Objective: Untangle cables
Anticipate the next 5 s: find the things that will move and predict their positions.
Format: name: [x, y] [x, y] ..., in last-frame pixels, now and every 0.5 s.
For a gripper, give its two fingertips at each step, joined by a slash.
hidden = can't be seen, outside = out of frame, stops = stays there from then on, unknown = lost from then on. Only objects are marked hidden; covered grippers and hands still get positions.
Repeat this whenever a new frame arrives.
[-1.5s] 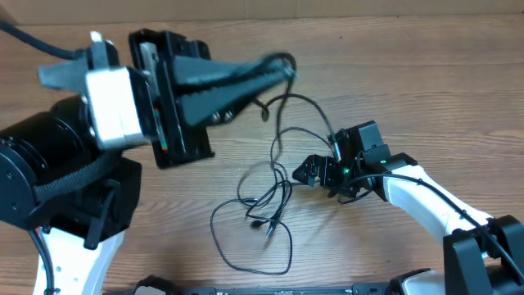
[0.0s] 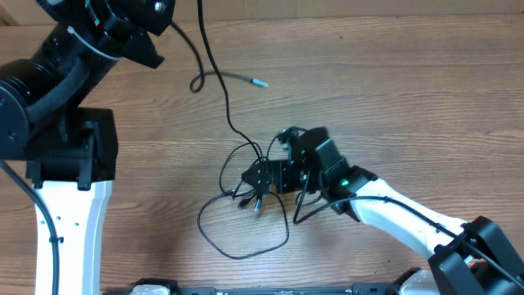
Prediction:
black cable with slim silver plugs: [223, 102] [202, 108] [181, 114] [154, 120] [104, 128] [75, 139] [69, 149] [75, 154] [74, 158] [68, 161] [62, 164]
black USB cable with dark plugs: [255, 170] [270, 165] [285, 160] [296, 156] stops
black USB cable with bright silver plug: [245, 215] [252, 213] [258, 211] [264, 210] stops
robot's left gripper: outside outside outside [118, 16]/[118, 16] [1, 66]/[1, 66] outside outside [20, 194]/[0, 160] [9, 190]/outside [14, 149]/[19, 101] [122, 120]/[155, 97]
robot's right gripper: [245, 176]/[272, 174] [326, 170]/[359, 189] [291, 153]/[321, 164] [300, 148]/[329, 154] [300, 151]/[330, 158] stops

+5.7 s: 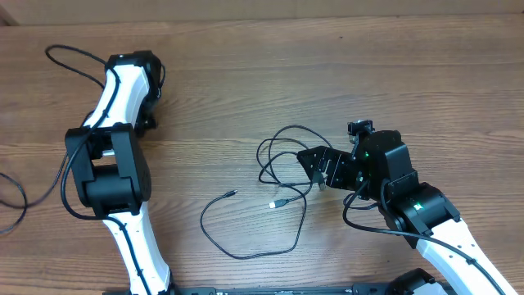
black cable with slim silver plugs: [57, 168] [56, 172] [68, 168] [65, 181] [48, 205] [43, 217] stops
black USB cable with dark plugs: [296, 156] [296, 156] [296, 156] [296, 156] [296, 156] [296, 156] [296, 156] [296, 156] [298, 156] [301, 131] [244, 112]
black USB cable with bright silver plug: [264, 210] [264, 210] [264, 210] [264, 210] [264, 210] [264, 210] [264, 210] [264, 210] [264, 210] [263, 203] [253, 197]
robot's left gripper: [119, 143]/[119, 143] [93, 151]/[93, 151] [146, 146]/[146, 146] [162, 165]/[162, 165] [88, 220]/[93, 215] [85, 224]/[109, 189] [37, 159]/[71, 122] [195, 120]/[236, 130] [266, 159]/[274, 161] [301, 92]/[301, 92] outside
robot's right gripper: [302, 155]/[332, 163] [303, 154]/[334, 162] [304, 154]/[336, 160] [305, 153]/[338, 159] [305, 152]/[338, 158] [305, 152]/[338, 158] [305, 151]/[338, 157] [363, 141]/[394, 161] [369, 146]/[401, 165] stops

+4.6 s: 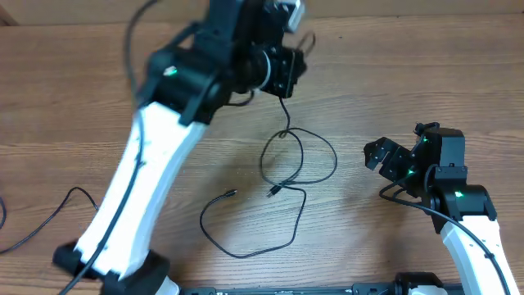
black USB cable with dark plugs: [301, 119] [229, 111] [170, 104] [120, 101] [108, 115] [96, 129] [88, 138] [91, 142] [86, 135] [74, 148] [77, 131]
black USB cable with bright silver plug: [262, 199] [251, 197] stops
robot's left gripper: [303, 70]/[303, 70] outside outside outside outside outside outside [20, 123]/[37, 93] [37, 91]/[50, 57] outside outside

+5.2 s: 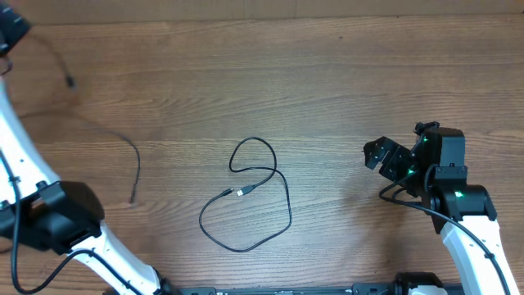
black USB cable with dark plugs: [82, 113] [116, 131] stops
black USB cable with bright silver plug: [251, 197] [251, 197] [251, 197] [251, 197] [251, 197] [251, 197] [251, 197] [251, 197] [251, 197] [251, 197] [251, 209]
robot's left gripper: outside/[18, 15] outside/[13, 61] [47, 73]/[83, 50] [174, 67]/[213, 75] [215, 107]/[247, 121] [224, 120]/[239, 126] [217, 131]/[232, 137] [211, 183]/[234, 193] [225, 178]/[255, 197] [242, 146]/[267, 175] [250, 198]/[267, 218]
robot's right gripper: [368, 148]/[401, 167] [369, 144]/[401, 162] [368, 147]/[401, 165] [374, 155]/[405, 177] [365, 164]/[399, 176] [360, 166]/[393, 174] stops

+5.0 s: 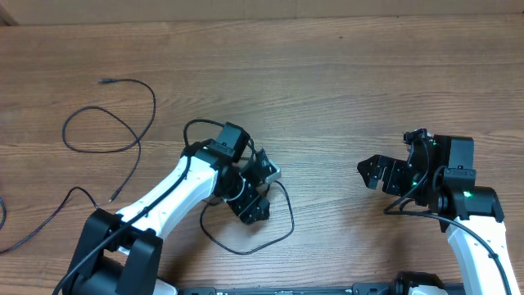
black USB cable with bright silver plug: [251, 209] [260, 225] [263, 231] [269, 241] [272, 245] [272, 245] [274, 242] [259, 209] [248, 188] [249, 175] [251, 170]
robot's left gripper: [250, 198]/[267, 218] [258, 217]/[273, 243] [262, 225]/[275, 255] [272, 232]/[281, 270] [284, 233]/[287, 240] [278, 222]/[291, 251] [292, 224]/[292, 224] [256, 181]/[256, 181] [234, 173]/[234, 173] [243, 148]/[243, 148] [256, 145]/[257, 145]
robot's right gripper: [361, 167]/[395, 175] [361, 167]/[395, 175] [361, 167]/[395, 175] [361, 167]/[395, 175] [361, 167]/[395, 175] [361, 167]/[395, 175] [361, 167]/[395, 176] [361, 167]/[395, 175] [361, 166]/[395, 175] [349, 176]/[379, 187] [310, 170]/[336, 172]

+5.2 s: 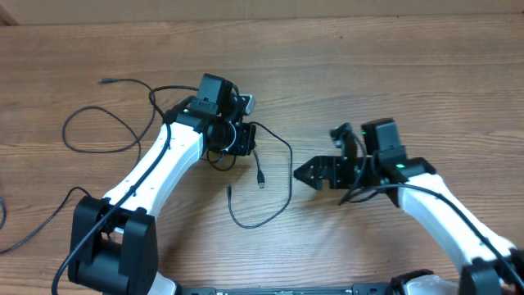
black USB cable with bright silver plug: [252, 170] [251, 170] [251, 170] [250, 167] [247, 155] [248, 149] [254, 146] [245, 128] [208, 97] [115, 51] hidden
robot's left gripper: [253, 145]/[253, 145] [252, 144]/[252, 144] [252, 145]/[252, 145] [252, 146]/[252, 146] [260, 158]/[261, 158] [267, 162]/[272, 165] [266, 155]/[267, 156] [271, 157]/[271, 157] [231, 93]/[232, 93] [105, 37]/[105, 37] [40, 55]/[40, 55]
robot's right gripper: [296, 174]/[321, 175] [277, 173]/[299, 172] [272, 169]/[293, 172] [279, 169]/[280, 169] [272, 139]/[272, 139] [269, 135]/[269, 135] [268, 133]/[268, 133] [267, 128]/[274, 140] [296, 129]/[305, 146] [296, 138]/[306, 153] [296, 155]/[308, 172]

